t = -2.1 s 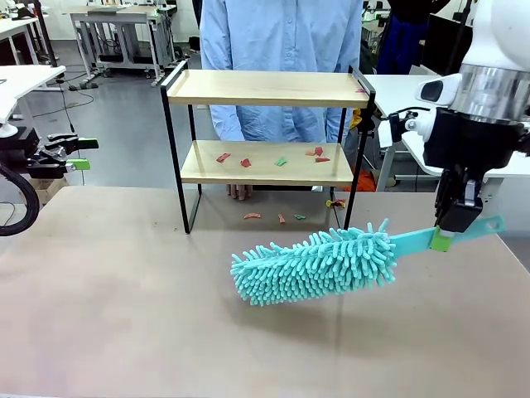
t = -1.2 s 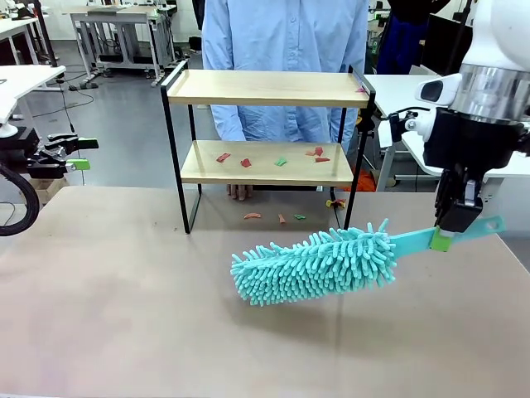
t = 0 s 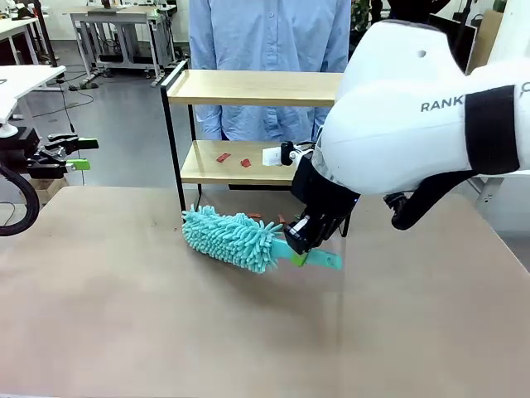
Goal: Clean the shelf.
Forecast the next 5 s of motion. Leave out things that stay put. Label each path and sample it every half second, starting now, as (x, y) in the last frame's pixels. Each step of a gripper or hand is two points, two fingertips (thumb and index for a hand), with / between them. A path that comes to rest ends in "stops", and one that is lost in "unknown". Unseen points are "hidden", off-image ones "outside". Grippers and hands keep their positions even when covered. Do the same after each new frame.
turquoise microfiber duster: (253, 244) (248, 242) (232, 233) (226, 220) (219, 212) (216, 210) (217, 213) (218, 214) (243, 210) (272, 208) (298, 206)
robot's right gripper: (301, 259)/(296, 261) (296, 263)/(291, 265) (255, 266)/(248, 267) (237, 250)/(231, 251) (215, 242)/(209, 242) (213, 238)/(207, 237) (216, 241)/(210, 240) (216, 241)/(211, 241) (246, 237)/(241, 237) (276, 237)/(270, 236) (309, 239)/(303, 239)

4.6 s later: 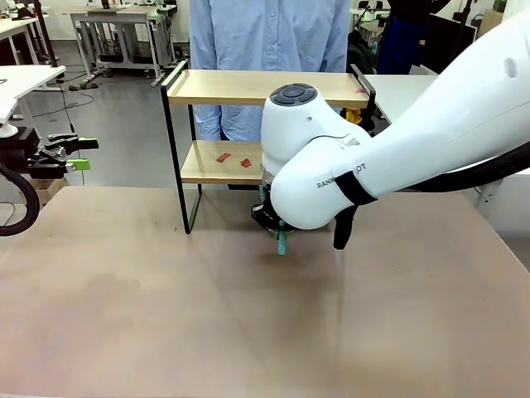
turquoise microfiber duster: (277, 208) (303, 205) (329, 203) (333, 204) (330, 204) (324, 212) (316, 221) (349, 246) (380, 266) (387, 269) (387, 269)
robot's right gripper: (282, 237)/(277, 236) (316, 239)/(310, 239) (350, 229)/(344, 229) (349, 232)/(343, 232) (354, 219)/(348, 220) (354, 225)/(349, 226) (367, 229)/(363, 232) (414, 240)/(412, 244) (472, 254)/(471, 260) stops

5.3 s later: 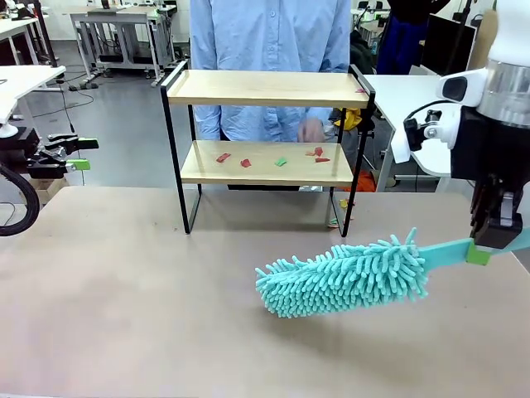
turquoise microfiber duster: (387, 269) (387, 269) (387, 269) (387, 269) (361, 235) (312, 202) (279, 183) (272, 183) (228, 169) (205, 155) (201, 148)
hand on the right: (300, 139)/(306, 145) (285, 142)/(290, 148) (271, 144)/(275, 150) (271, 144)/(275, 150) (271, 141)/(275, 148) outside outside outside outside outside outside
robot's right gripper: (474, 255)/(474, 260) (474, 255)/(474, 260) (474, 255)/(474, 260) (474, 255)/(474, 260) (443, 237)/(441, 241) (348, 214)/(340, 216) (331, 213)/(323, 215) (321, 214)/(312, 216) (237, 209)/(228, 208) (206, 180)/(198, 178) (197, 178)/(190, 177)

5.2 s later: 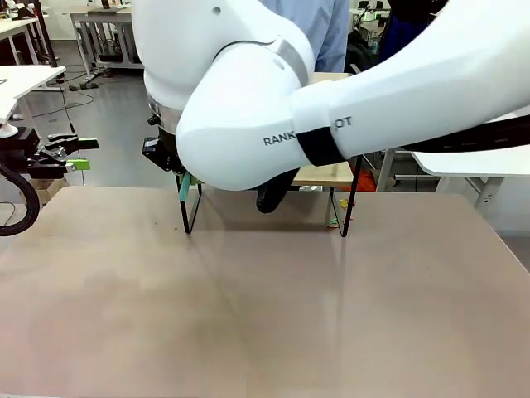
turquoise microfiber duster: (200, 146) (200, 144) (203, 150) (204, 151) (214, 147) (242, 145) (269, 145) (299, 146) (329, 143) (331, 142) (317, 143)
small orange paper scrap: hidden hidden hidden hidden (311, 153) (311, 153) (311, 153) hidden (344, 211) stops
thin red paper scrap: hidden (322, 159) (322, 159) (322, 159) (322, 159) hidden hidden hidden (366, 199) stops
robot's right gripper: (190, 179)/(184, 178) (193, 179)/(187, 178) (199, 186)/(193, 185) (198, 186)/(192, 185) (211, 181)/(205, 180) (241, 181)/(235, 180) (273, 177)/(268, 177) (303, 181)/(297, 181) (346, 177)/(340, 177) (354, 175)/(348, 175) (351, 168)/(345, 168)

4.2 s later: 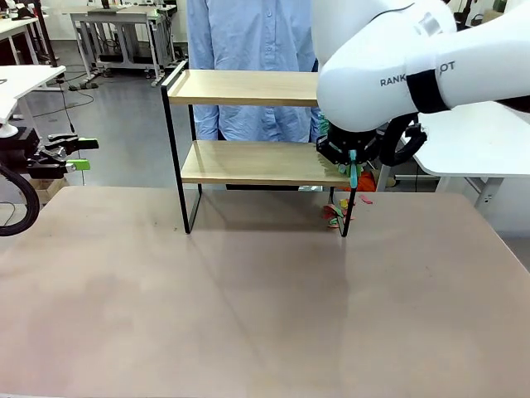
turquoise microfiber duster: (340, 141) (325, 142) (311, 144) (296, 145) (298, 176) (336, 229) (362, 252) (361, 255) (360, 255) (352, 246) (323, 206)
robot's left gripper: (89, 165)/(97, 144) (89, 165)/(97, 144) (89, 165)/(97, 144) (89, 165)/(97, 144) (89, 165)/(97, 144) (89, 165)/(97, 144) (89, 165)/(97, 144) (89, 165)/(97, 144) (89, 165)/(97, 144) (89, 165)/(97, 145) (80, 185)/(88, 162)
robot's right gripper: (356, 173)/(350, 174) (353, 176)/(347, 176) (350, 160)/(344, 161) (343, 164)/(339, 166) (363, 180)/(360, 184) (419, 224)/(418, 229) (442, 238)/(442, 243) (441, 239)/(441, 244) (441, 239)/(441, 244) (432, 232)/(432, 237) (407, 194)/(409, 198)

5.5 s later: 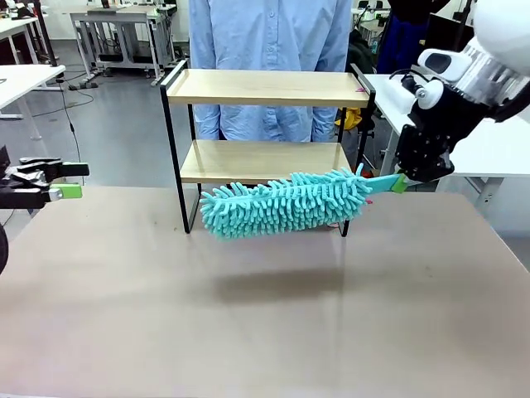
turquoise microfiber duster: (312, 199) (310, 196) (308, 178) (307, 183) (307, 185) (308, 184) (308, 184) (309, 184) (310, 187) (310, 189) (310, 191)
robot's left gripper: (80, 192)/(88, 170) (80, 192)/(87, 171) (109, 175)/(112, 153) (165, 170)/(161, 147) (215, 197)/(210, 170) (225, 212)/(221, 185) (234, 205)/(231, 178) (247, 199)/(245, 179) (252, 194)/(250, 183) (252, 194)/(251, 189) (250, 196)/(250, 191)
robot's right gripper: (391, 187)/(394, 191) (391, 187)/(393, 191) (383, 178)/(385, 181) (381, 184)/(383, 188) (382, 184)/(384, 187) (382, 184)/(384, 187) (382, 184)/(384, 187) (382, 183)/(384, 187) (382, 184)/(384, 187) (382, 184)/(384, 188) (379, 178)/(388, 193)

